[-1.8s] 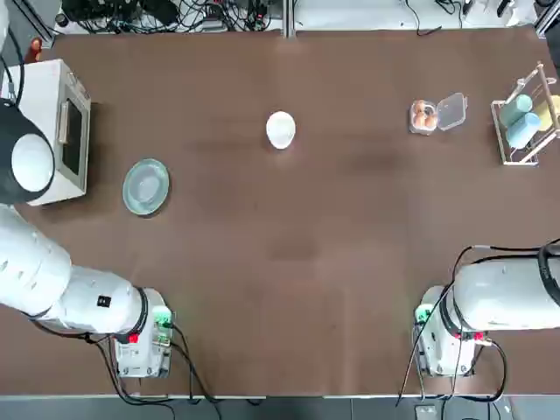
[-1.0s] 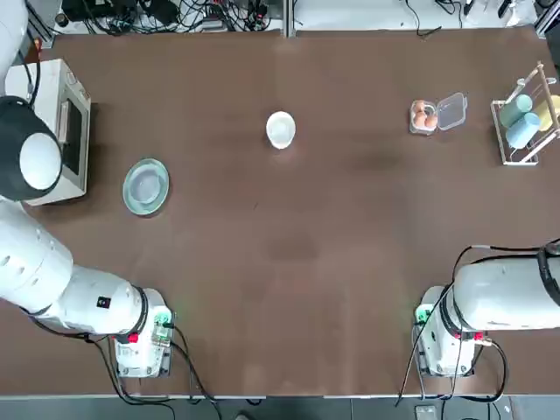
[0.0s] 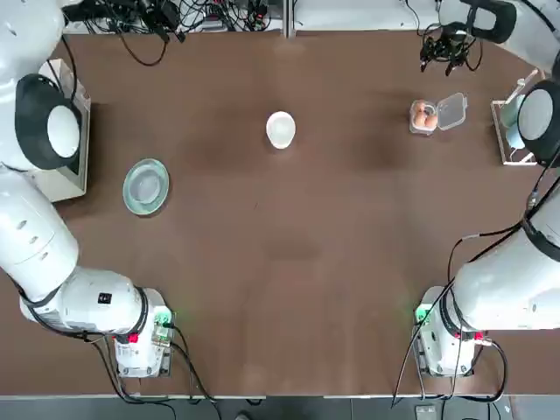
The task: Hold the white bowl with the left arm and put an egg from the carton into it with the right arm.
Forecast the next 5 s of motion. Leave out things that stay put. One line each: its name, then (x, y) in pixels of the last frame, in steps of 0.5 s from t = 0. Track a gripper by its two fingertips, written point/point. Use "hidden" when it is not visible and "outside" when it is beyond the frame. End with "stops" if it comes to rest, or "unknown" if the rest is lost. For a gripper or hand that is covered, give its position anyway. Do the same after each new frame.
left gripper: (183, 40)/(178, 29) (210, 66)/(207, 55) (228, 89)/(225, 74) (244, 107)/(245, 87) (254, 116)/(255, 94) (257, 132)/(262, 110) (260, 135)/(265, 112) (263, 138)/(269, 114) (266, 139)/(271, 115) stops
right gripper: (422, 71)/(447, 75) (417, 94)/(439, 99) (411, 103)/(434, 108) (410, 106)/(431, 110) (409, 106)/(431, 110) (410, 106)/(429, 110) (410, 108)/(428, 112) (410, 109)/(427, 112) (412, 108)/(425, 111) (413, 107)/(424, 110) (415, 97)/(427, 99)

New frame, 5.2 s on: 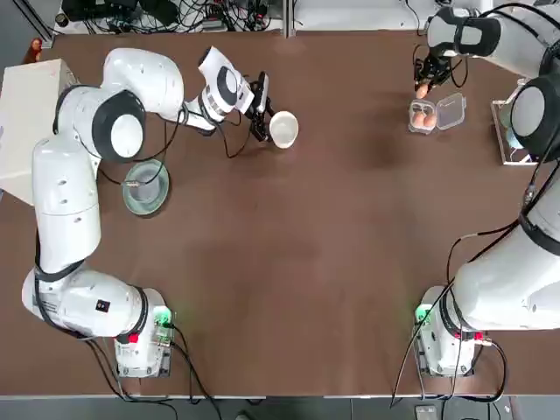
brown egg: (423, 90) (383, 92) (343, 95) (308, 99) (298, 112) (286, 124) stops
left gripper: (270, 141)/(275, 115) (271, 141)/(275, 115) (271, 141)/(275, 115) (271, 141)/(276, 115) (271, 141)/(276, 115) (271, 141)/(276, 115) (263, 134)/(267, 108) (248, 121)/(254, 96) (214, 99)/(219, 73) (176, 72)/(178, 47) (162, 58)/(163, 35)
right gripper: (417, 90)/(429, 92) (377, 90)/(388, 95) (337, 91)/(347, 99) (303, 93)/(313, 104) (294, 105)/(303, 116) (287, 109)/(300, 123) (312, 99)/(329, 114) (354, 88)/(373, 98) (402, 71)/(426, 74) (446, 49)/(475, 49) (460, 33)/(492, 36)

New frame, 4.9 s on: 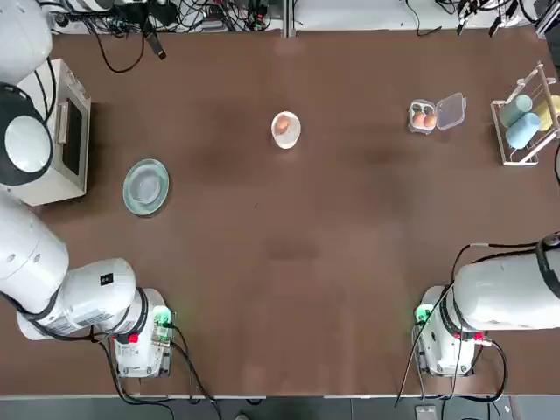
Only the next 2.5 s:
left gripper: (164, 58)/(165, 33) (156, 58)/(157, 40) (146, 34)/(144, 18) outside outside outside
right gripper: (458, 35)/(491, 37) (465, 27)/(498, 31) (465, 25)/(498, 27) (466, 22)/(498, 24) (467, 16)/(500, 19) (468, 11)/(502, 13)

